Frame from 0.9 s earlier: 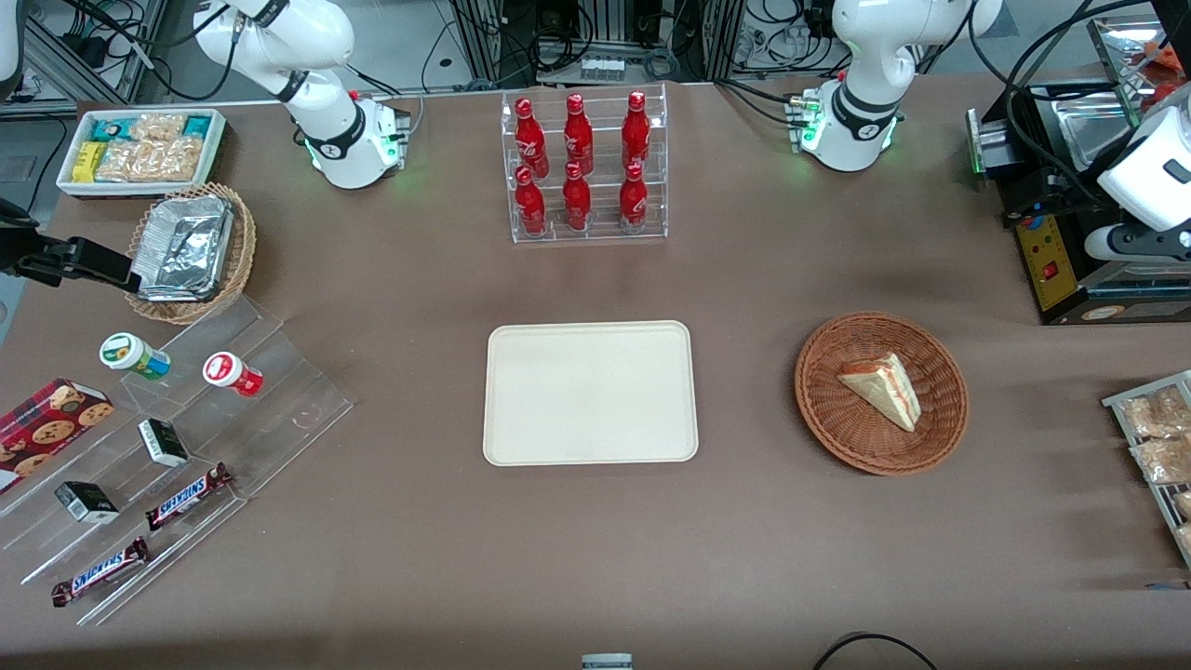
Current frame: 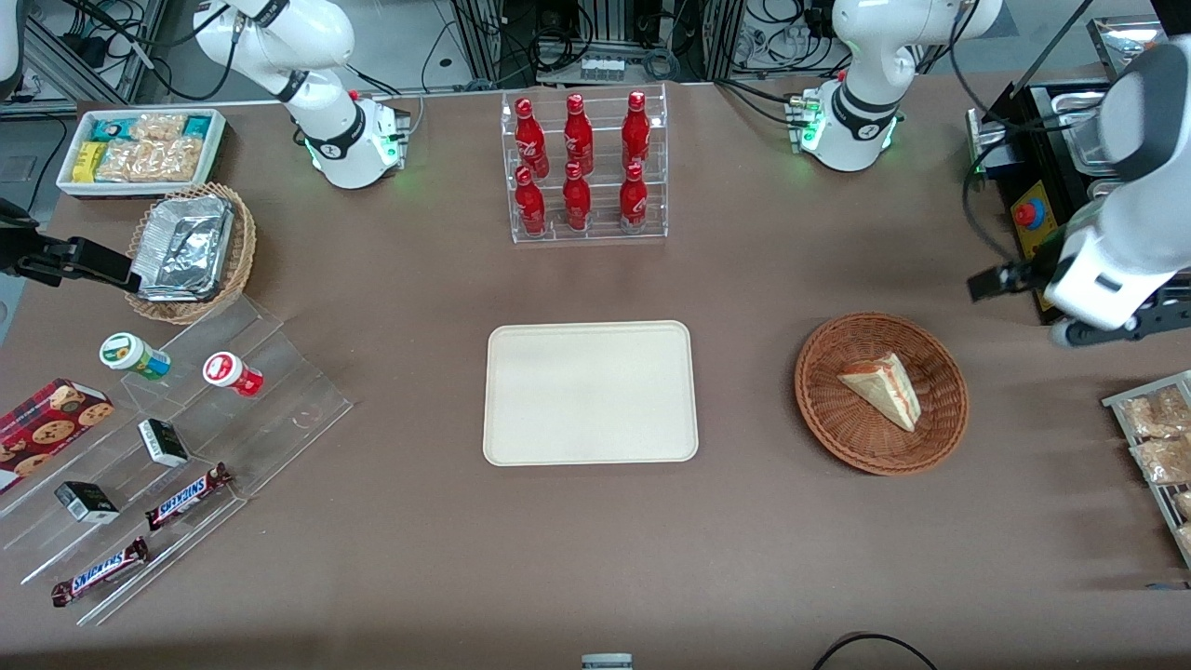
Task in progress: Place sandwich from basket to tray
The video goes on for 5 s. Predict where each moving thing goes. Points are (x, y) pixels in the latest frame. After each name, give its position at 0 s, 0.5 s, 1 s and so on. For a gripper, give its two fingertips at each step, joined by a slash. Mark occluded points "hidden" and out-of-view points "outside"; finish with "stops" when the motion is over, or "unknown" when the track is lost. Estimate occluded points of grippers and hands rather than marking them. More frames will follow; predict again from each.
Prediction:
triangular sandwich: (884, 389) (884, 389) (884, 390) (885, 392) (887, 391) (889, 389) (888, 361) (779, 348) (656, 350) (601, 360) (595, 376)
gripper: (978, 292)/(1047, 278) (914, 350)/(962, 319) (880, 367)/(919, 335) (869, 384)/(904, 351) (874, 385)/(901, 355) (882, 377)/(890, 368) (898, 339)/(905, 334) (770, 309)/(779, 306) (637, 310)/(646, 309) (585, 331)/(593, 331) (590, 354)/(598, 354)

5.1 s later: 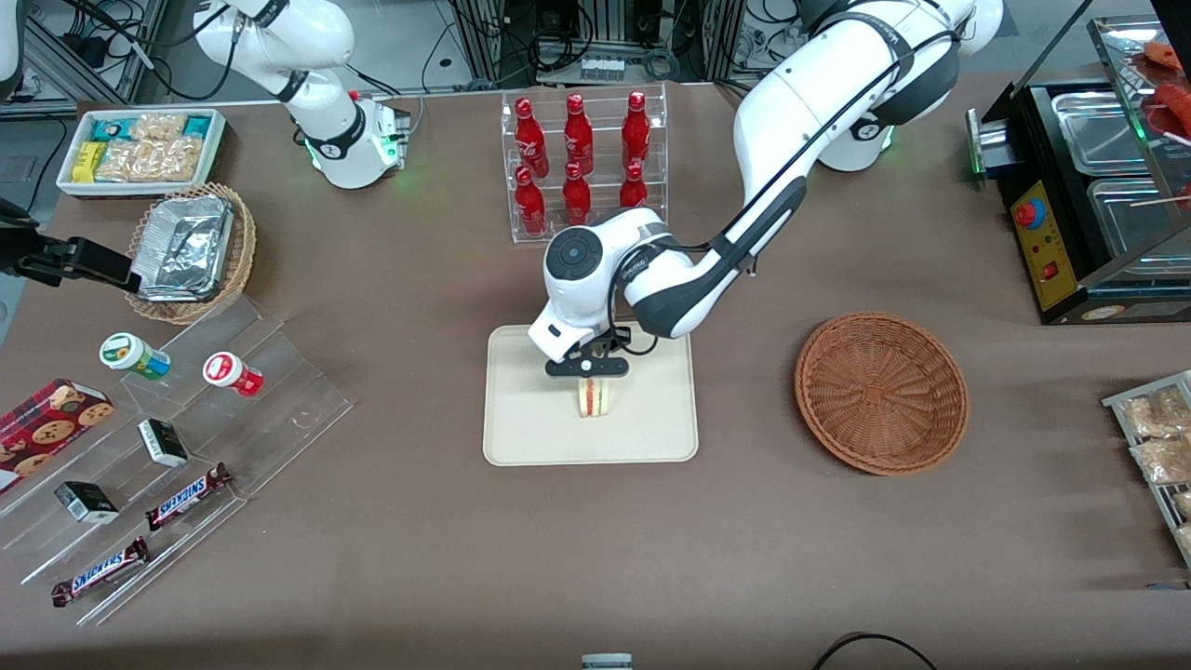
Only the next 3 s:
gripper: (591, 356)/(598, 355) (588, 361)/(601, 361) (594, 367)/(643, 359) (659, 383)/(715, 363) (809, 371)/(876, 353) (922, 325)/(996, 319) (961, 265)/(1035, 264)

